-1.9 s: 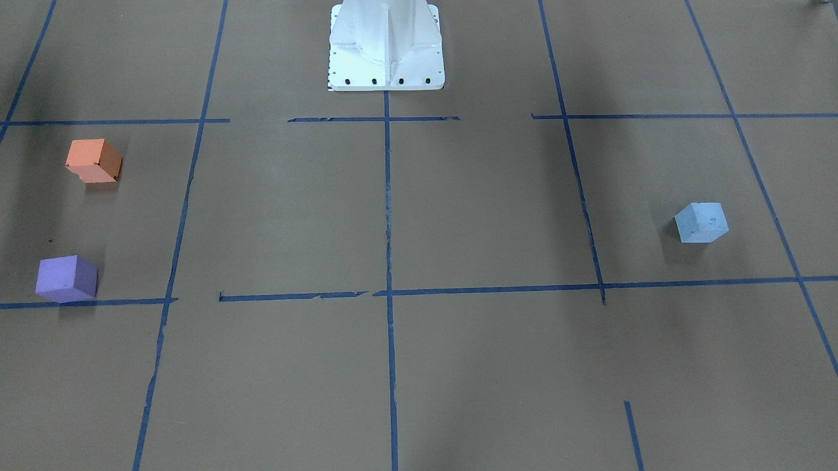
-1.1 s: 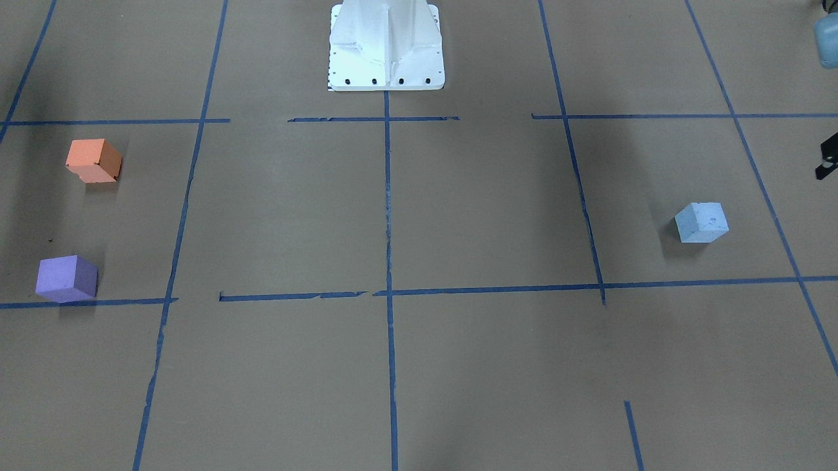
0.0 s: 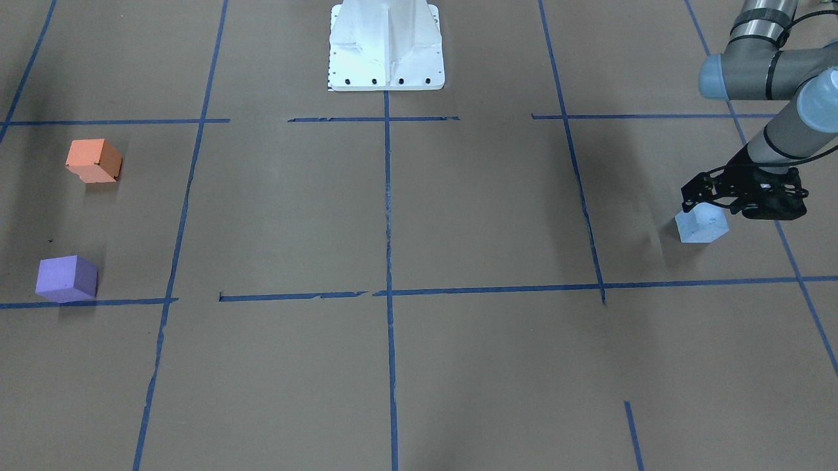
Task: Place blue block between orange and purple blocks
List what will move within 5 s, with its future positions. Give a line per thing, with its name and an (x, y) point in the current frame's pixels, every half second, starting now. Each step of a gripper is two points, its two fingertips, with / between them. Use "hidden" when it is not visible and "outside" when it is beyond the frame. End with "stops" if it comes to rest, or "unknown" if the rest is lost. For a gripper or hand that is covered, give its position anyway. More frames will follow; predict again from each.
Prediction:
light blue block: (702, 222) (702, 222) (696, 228) (649, 227) (548, 219) (445, 218) (399, 218) stops
robot's left gripper: (728, 211)/(684, 209) (719, 221)/(676, 220) (702, 224)/(673, 222) (680, 233)/(649, 231) (543, 209)/(511, 208) (434, 208)/(405, 209) (407, 218)/(379, 219) (420, 217)/(377, 219) (482, 216)/(431, 218) (646, 219)/(591, 214) outside/(788, 182)
robot's right gripper: outside outside outside outside outside outside outside outside outside outside (22, 193)/outside

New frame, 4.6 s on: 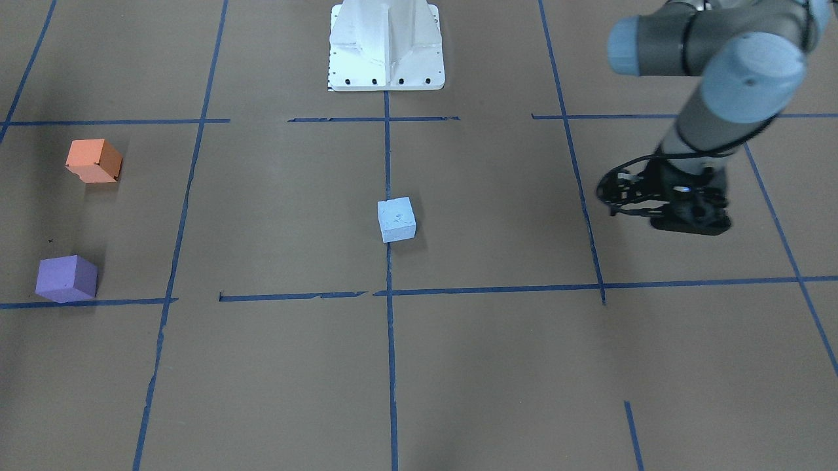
light blue block: (397, 220) (397, 220) (397, 220) (397, 220) (397, 220) (397, 220) (397, 220) (386, 226) (376, 233) (280, 229) (185, 224)
robot's left gripper: (676, 218)/(620, 211) outside/(807, 174) outside outside stops
robot's right gripper: outside (41, 196)/outside (199, 201)/(142, 211) (329, 198)/(277, 207) (405, 208)/(356, 214) (422, 220)/(375, 227) (418, 220)/(374, 226) (416, 223)/(386, 228) (393, 234)/(363, 238) (268, 236)/(235, 241) (138, 229)/(102, 234)

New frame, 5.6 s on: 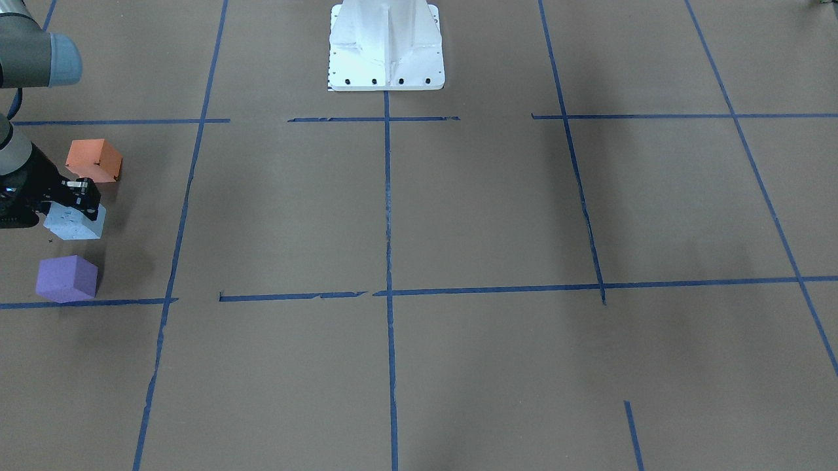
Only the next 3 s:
light blue block: (76, 218) (81, 214) (87, 213) stops
robot's right gripper: (95, 219)/(61, 220) (98, 216)/(66, 215) (111, 213)/(72, 213) (85, 204)/(32, 209) outside outside outside

